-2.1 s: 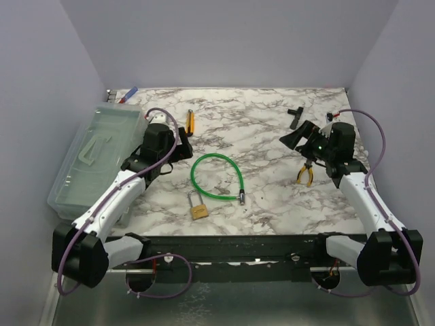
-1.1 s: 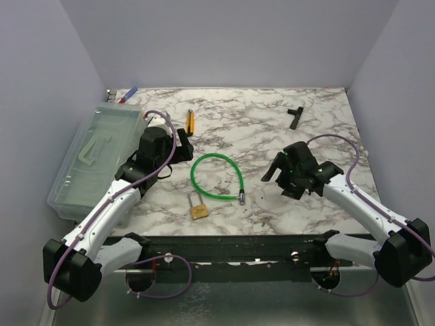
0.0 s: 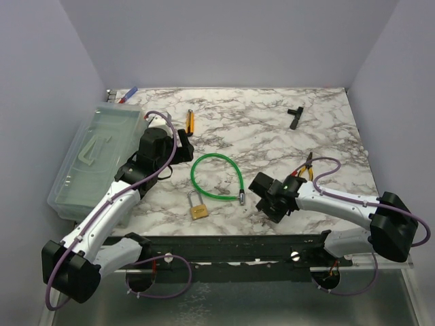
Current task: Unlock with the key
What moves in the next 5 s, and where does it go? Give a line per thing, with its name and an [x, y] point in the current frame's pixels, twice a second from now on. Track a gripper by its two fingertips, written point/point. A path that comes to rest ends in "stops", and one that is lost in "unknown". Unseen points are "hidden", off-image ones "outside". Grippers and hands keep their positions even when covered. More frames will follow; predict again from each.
small silver keys on a ring: [262, 221] [262, 221] [262, 221] [262, 221] [262, 221] [262, 221] [262, 221] [261, 214] [256, 194] [252, 171] [251, 153]
robot's left gripper: [172, 149]/[192, 147] [172, 149]/[192, 147] [171, 149]/[192, 147] [171, 149]/[192, 147] [171, 149]/[192, 147] [171, 149]/[192, 148] [172, 150]/[192, 148] [175, 151]/[195, 150] [191, 156]/[207, 154] [212, 158]/[223, 152] [230, 156]/[234, 150]
robot's right gripper: [261, 210]/[270, 217] [259, 210]/[266, 217] [253, 215]/[261, 222] [256, 218]/[263, 225] [261, 218]/[268, 224] [263, 218]/[268, 222] [266, 218]/[266, 218] [266, 210]/[266, 210] [260, 190]/[260, 190] [256, 167]/[256, 167] [253, 152]/[253, 152]

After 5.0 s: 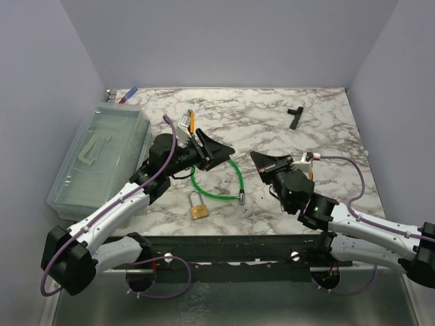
small silver keys on a ring: [251, 153] [250, 151] [249, 149] [247, 149] [247, 150] [246, 153] [240, 164] [230, 178] [229, 187] [234, 190] [237, 190]
robot's left gripper: [230, 156]/[234, 150] [234, 156]/[238, 152] [238, 154]/[241, 151] [242, 154]/[244, 152] [242, 151]/[243, 150] [244, 153]/[244, 153] [234, 159]/[234, 159] [226, 176]/[226, 176] [224, 183]/[224, 183] [231, 186]/[231, 186] [234, 187]/[234, 187]
robot's right gripper: [253, 152]/[253, 152] [253, 149]/[253, 149] [252, 148]/[252, 148] [251, 148]/[251, 148] [250, 149]/[250, 149] [248, 148]/[249, 157] [255, 158]/[264, 162] [254, 136]/[264, 138] [269, 154]/[271, 154] [267, 178]/[265, 174] [258, 188]/[256, 184]

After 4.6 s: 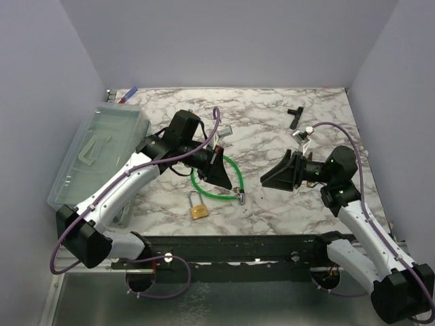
small silver keys on a ring: [236, 190] [237, 190] [239, 190] [239, 190] [239, 191] [239, 191] [238, 190] [238, 187] [252, 181] [269, 181] [276, 184]
robot's left gripper: [232, 186]/[232, 186] [234, 185]/[234, 185] [235, 185]/[235, 185] [235, 185]/[235, 185] [235, 185]/[235, 185] [235, 185]/[235, 185] [234, 183]/[236, 185] [225, 173]/[236, 180] [207, 168]/[226, 171] [211, 178]/[229, 177] [227, 182]/[242, 183]
robot's right gripper: [263, 183]/[261, 178] [257, 190]/[255, 187] [247, 189]/[246, 186] [243, 184]/[242, 182] [240, 188]/[239, 186] [239, 189]/[238, 188] [239, 189]/[239, 189] [241, 186]/[241, 186] [247, 180]/[247, 180] [272, 179]/[272, 179] [281, 184]/[281, 184]

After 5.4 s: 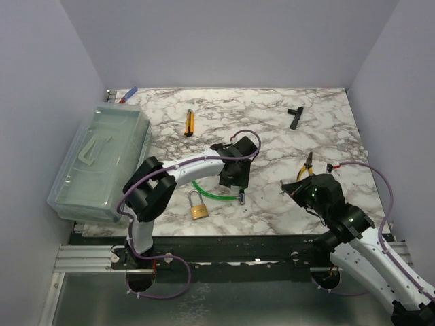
small silver keys on a ring: [282, 187] [283, 187] [284, 187] [283, 186] [277, 184] [267, 182] [262, 183] [260, 182] stops
green cable lock: [217, 178] [218, 177] [218, 176] [219, 173] [221, 164] [224, 159] [226, 158] stops
robot's left gripper: [231, 186]/[244, 187] [234, 191]/[246, 192] [239, 193]/[242, 193] [242, 190]/[243, 190] [245, 174]/[246, 174] [250, 166]/[251, 165] [252, 162]/[253, 161] stops
robot's right gripper: [284, 186]/[284, 186] [285, 186]/[285, 186] [286, 186]/[286, 186] [286, 187]/[286, 187] [280, 184]/[280, 184] [270, 181]/[270, 181] [264, 182]/[264, 182] [262, 183]/[262, 183] [261, 181]/[261, 181] stops

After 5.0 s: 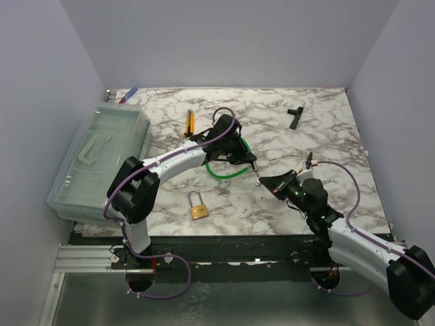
small silver keys on a ring: [259, 179] [259, 177] [259, 176] [258, 175] [257, 174] [256, 173] stops
robot's right gripper: [261, 178]/[261, 178] [261, 175]/[261, 175] [261, 174]/[261, 174] [261, 173]/[261, 173] [259, 171]/[259, 171] [259, 169]/[259, 169] [258, 167]/[258, 167] [260, 163]/[264, 167] [257, 172]/[260, 173] [257, 173]/[257, 173] [256, 170]/[256, 170]

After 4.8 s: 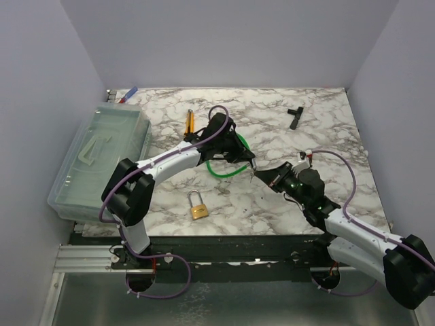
small silver keys on a ring: [254, 174] [253, 171] [252, 167] [252, 159] [248, 154] [244, 155] [246, 159] [250, 162] [250, 164] [248, 169] [246, 174]
green cable lock: [228, 155] [231, 152] [234, 146] [235, 137] [234, 125] [230, 122] [233, 125] [236, 130] [236, 133] [234, 140] [233, 147]
robot's left gripper: [252, 157]/[253, 156] [252, 153]/[252, 152] [250, 148]/[251, 147] [250, 140]/[251, 139] [248, 132]/[248, 131] [243, 133]/[244, 133] [244, 131]/[244, 131] [247, 140]/[248, 140] [247, 140]/[247, 140] [245, 146]/[245, 146] [244, 152]/[245, 151]
robot's right gripper: [257, 172]/[257, 172] [257, 168]/[257, 168] [255, 164]/[255, 164] [255, 158]/[255, 158] [252, 151]/[252, 151] [246, 153]/[246, 153] [247, 152]/[247, 152] [255, 161]/[251, 166] [262, 158]/[258, 162] [252, 153]/[266, 155] [243, 164]/[257, 163]

